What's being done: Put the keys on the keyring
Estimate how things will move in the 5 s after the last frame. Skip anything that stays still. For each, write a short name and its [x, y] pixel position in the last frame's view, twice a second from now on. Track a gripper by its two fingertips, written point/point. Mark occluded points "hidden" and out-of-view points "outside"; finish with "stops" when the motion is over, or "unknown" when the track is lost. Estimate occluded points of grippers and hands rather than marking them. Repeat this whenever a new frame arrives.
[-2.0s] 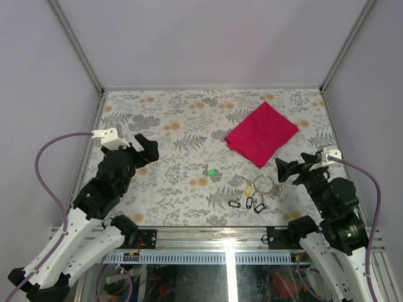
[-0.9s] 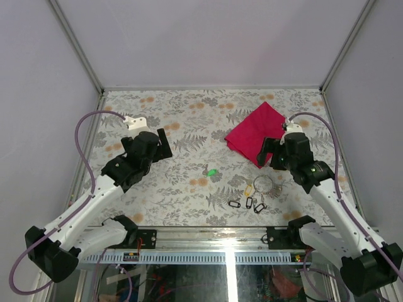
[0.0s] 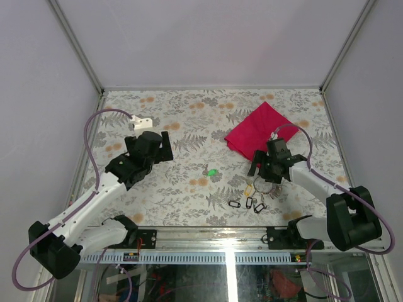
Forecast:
large metal keyring with tagged keys: [263, 191] [261, 190] [249, 188] [246, 187] stops
key with yellow tag: [248, 188] [248, 188] [235, 187] [232, 186] stops
robot's left gripper: [143, 152]/[167, 148] [143, 152]/[167, 149] [144, 152]/[168, 149] [147, 154]/[171, 152] [150, 155]/[173, 153] stops
robot's right gripper: [249, 175]/[266, 180] [242, 174]/[256, 178] [222, 176]/[235, 178] [238, 171]/[252, 170] [254, 177]/[270, 181] [255, 179]/[268, 186] [253, 180]/[262, 186] [251, 181]/[259, 186] [249, 181]/[257, 186] [255, 181]/[264, 185] [251, 178]/[259, 182]

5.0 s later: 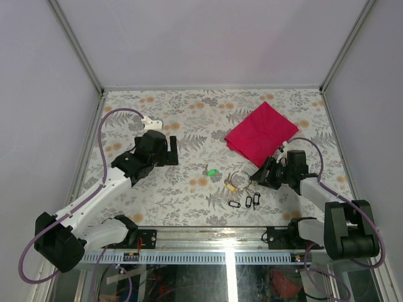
large metal keyring with tagged keys: [245, 187] [244, 187] [244, 187] [244, 187] [244, 187] [244, 187] [244, 187] [246, 184] [244, 179] [238, 174] [233, 171]
robot's left gripper: [152, 155]/[175, 155] [152, 155]/[175, 155] [152, 155]/[175, 155] [152, 155]/[175, 155] [152, 155]/[175, 155] [152, 156]/[176, 155] [152, 156]/[176, 155] [153, 156]/[176, 155] [161, 149]/[184, 150] [194, 149]/[212, 162] [216, 156]/[232, 176]
robot's right gripper: [251, 178]/[259, 182] [248, 179]/[255, 183] [247, 183]/[254, 187] [249, 183]/[255, 184] [251, 185]/[256, 185] [251, 188]/[255, 187] [252, 188]/[254, 188] [253, 185]/[253, 185] [251, 175]/[251, 175] [244, 168]/[244, 168] [241, 167]/[241, 167]

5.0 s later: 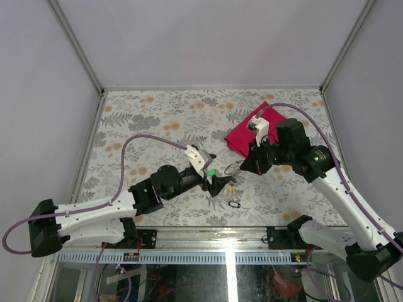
large metal keyring with tagged keys: [233, 171] [234, 175] [234, 175] [234, 175] [234, 175] [234, 175] [233, 174] [228, 170] [225, 171] [223, 173] [220, 174]
robot's left gripper: [217, 156]/[232, 176] [221, 154]/[233, 171] [225, 153]/[235, 169] [231, 157]/[236, 171] [237, 164]/[239, 173] [238, 168]/[238, 170] [235, 165]/[235, 167] [231, 161]/[232, 163] [220, 160]/[221, 162] [219, 165]/[220, 167] [220, 166]/[221, 168]
robot's right gripper: [241, 167]/[241, 167] [241, 170]/[241, 170] [240, 172]/[240, 172] [240, 174]/[240, 174] [240, 174]/[240, 174] [241, 175]/[241, 175] [243, 173]/[249, 165] [242, 167]/[247, 160] [240, 173]/[246, 163] [231, 177]/[235, 165] [227, 179]/[228, 171]

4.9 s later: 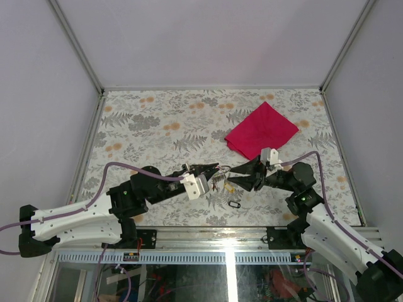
large metal keyring with tagged keys: [220, 174] [221, 174] [221, 173] [222, 172] [222, 170] [222, 169] [223, 168] stops
robot's left gripper: [220, 166]/[221, 168] [221, 165]/[221, 167] [222, 166]/[223, 168] [223, 164]/[223, 167] [223, 162]/[224, 164] [223, 161]/[224, 163] [222, 159]/[223, 161] stops
robot's right gripper: [228, 178]/[229, 170] [225, 178]/[226, 173] [225, 174]/[227, 169] [226, 171]/[228, 165] [226, 168]/[229, 162] [228, 169]/[231, 162] [230, 169]/[233, 161] [227, 172]/[231, 163] [227, 171]/[230, 162] [227, 170]/[230, 161] [227, 166]/[230, 158]

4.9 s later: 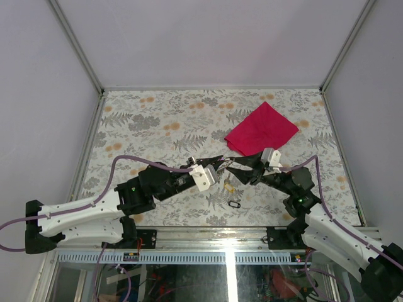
large metal keyring with tagged keys: [224, 165] [225, 164] [225, 162] [225, 160] [225, 161] [233, 162] [237, 165] [238, 166] [244, 165] [238, 167] [238, 169]
robot's left gripper: [224, 157]/[225, 159] [225, 155]/[226, 157] [226, 153]/[227, 155] [225, 150]/[226, 152] [224, 149]/[225, 151] [220, 146]/[225, 153] [220, 147]/[229, 160] [227, 153]/[239, 168] [230, 153]/[242, 163] [230, 148]/[243, 154] [237, 147]/[247, 151]
robot's right gripper: [227, 167]/[230, 158] [227, 163]/[231, 156] [227, 160]/[229, 156] [229, 158]/[229, 158] [233, 156]/[233, 156] [237, 155]/[237, 155] [240, 154]/[240, 154] [244, 161]/[244, 161] stops

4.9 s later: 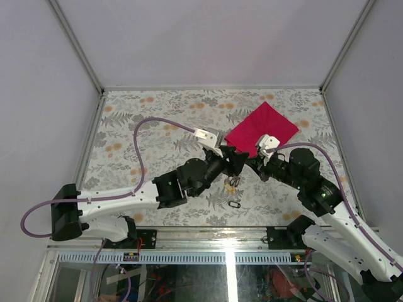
large metal keyring with tagged keys: [237, 169] [244, 164] [246, 164] [244, 164] [228, 162] [222, 161] [225, 160] [224, 158] stops
robot's left gripper: [236, 147]/[247, 151] [239, 150]/[247, 153] [242, 151]/[248, 153] [245, 152]/[247, 153] [237, 149]/[239, 149] [222, 145]/[223, 145] [225, 146]/[227, 146] [226, 146]/[227, 146] [226, 146]/[227, 146] [226, 146]/[227, 146] [219, 145]/[228, 146]
robot's right gripper: [245, 160]/[245, 160] [245, 160]/[245, 160] [244, 160]/[244, 160] [245, 160]/[245, 160] [246, 162]/[250, 156] [240, 165]/[243, 159] [233, 161]/[236, 154] [228, 159]/[230, 154] [227, 157]/[228, 154] [228, 155]/[228, 155] [229, 153]/[229, 153]

